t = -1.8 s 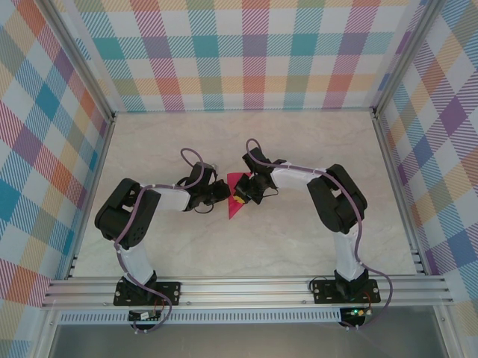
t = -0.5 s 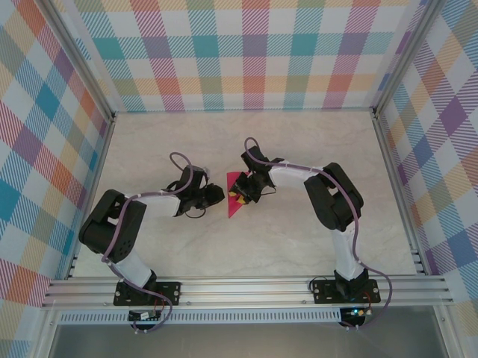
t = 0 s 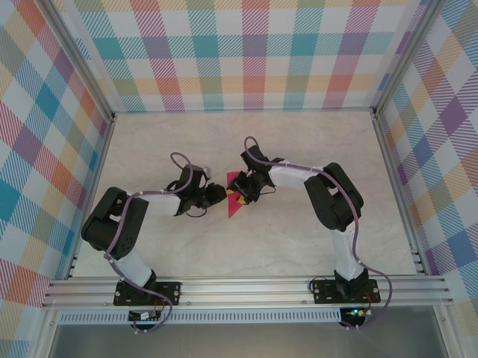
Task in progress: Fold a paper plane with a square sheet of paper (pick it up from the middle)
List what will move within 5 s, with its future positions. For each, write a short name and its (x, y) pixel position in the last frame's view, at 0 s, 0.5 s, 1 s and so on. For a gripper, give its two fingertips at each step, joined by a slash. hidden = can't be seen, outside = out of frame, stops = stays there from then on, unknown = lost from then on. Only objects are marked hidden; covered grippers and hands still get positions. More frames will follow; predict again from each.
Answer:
robot's right gripper: (230, 193)/(238, 199) (236, 198)/(236, 198) (236, 198)/(236, 198) (237, 198)/(237, 198) (237, 194)/(237, 194) (237, 202)/(237, 202) (235, 205)/(235, 205) (231, 209)/(231, 209) (228, 211)/(228, 211) (226, 212)/(226, 212) (224, 213)/(224, 213)

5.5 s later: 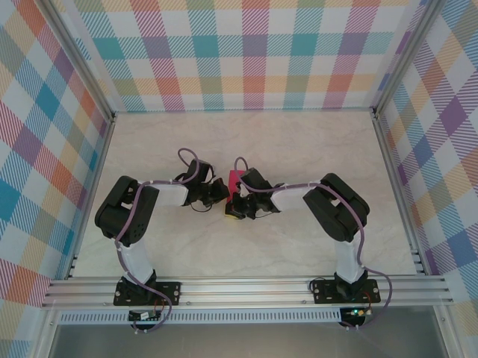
robot's left gripper: (228, 195)/(228, 195) (228, 195)/(228, 195) (228, 194)/(228, 194) (228, 194)/(231, 192) (231, 208)/(232, 208) stops
robot's right gripper: (225, 214)/(225, 214) (235, 200)/(235, 200) (240, 203)/(240, 203) (240, 202)/(240, 202) (239, 202)/(239, 202) (237, 201)/(237, 201) (240, 198)/(240, 198) (254, 185)/(254, 185) (236, 196)/(237, 196) (243, 196)/(243, 196) (252, 183)/(252, 183)

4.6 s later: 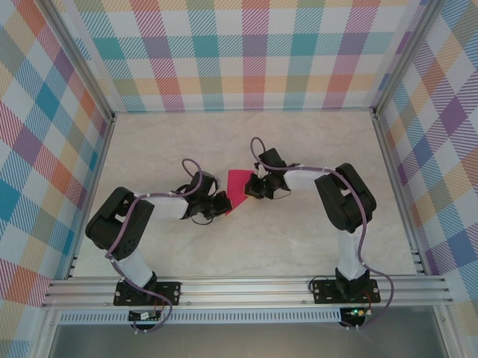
red folded paper: (239, 187) (238, 188) (238, 188) (238, 188) (238, 188) (238, 188) (238, 188) (240, 187) (252, 190) (256, 194) (256, 199)
robot's left gripper: (231, 208)/(231, 208) (229, 209)/(229, 209) (229, 210)/(229, 210) (224, 217)/(224, 217) (213, 207)/(223, 204) (206, 204)/(221, 200) (202, 204)/(222, 198) (202, 201)/(224, 196) (215, 196)/(234, 199) (226, 199)/(240, 205) (241, 205)/(251, 212)
robot's right gripper: (246, 193)/(246, 193) (245, 186)/(245, 186) (236, 200)/(236, 200) (236, 200)/(236, 200) (243, 180)/(255, 185) (244, 191)/(252, 196) (236, 189)/(242, 193) (245, 192)/(245, 192) (255, 192)/(255, 192) (257, 192)/(257, 192) (257, 202)/(258, 202)

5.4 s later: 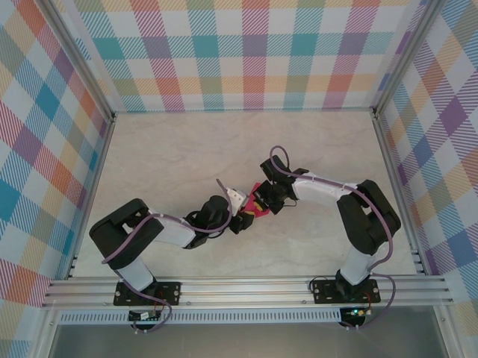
robot's left gripper: (245, 207)/(253, 214) (247, 210)/(252, 215) (249, 212)/(250, 214) (248, 212)/(250, 214) (248, 212)/(252, 215) (251, 207)/(256, 210) (249, 210)/(253, 212) stops
robot's right gripper: (257, 205)/(257, 206) (256, 206)/(256, 206) (255, 199)/(263, 207) (264, 204)/(271, 210) (261, 205)/(264, 207) stops

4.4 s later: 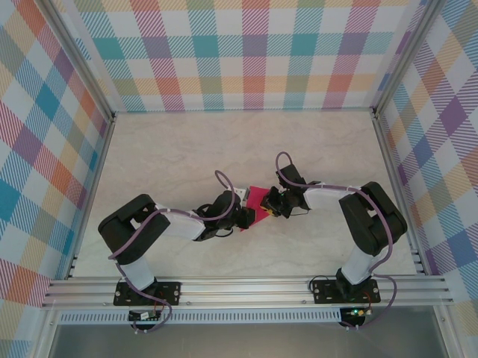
robot's left gripper: (252, 213)/(254, 213) (250, 212)/(252, 212) (249, 212)/(250, 212) (249, 212)/(250, 212) (248, 211)/(252, 211) (237, 203)/(248, 202) (244, 209)/(250, 209) (244, 213)/(251, 212) (243, 213)/(252, 211) (241, 210)/(251, 208) (247, 212)/(253, 210)
robot's right gripper: (263, 206)/(266, 209) (262, 206)/(266, 209) (258, 197)/(265, 201) (256, 198)/(264, 202) stops

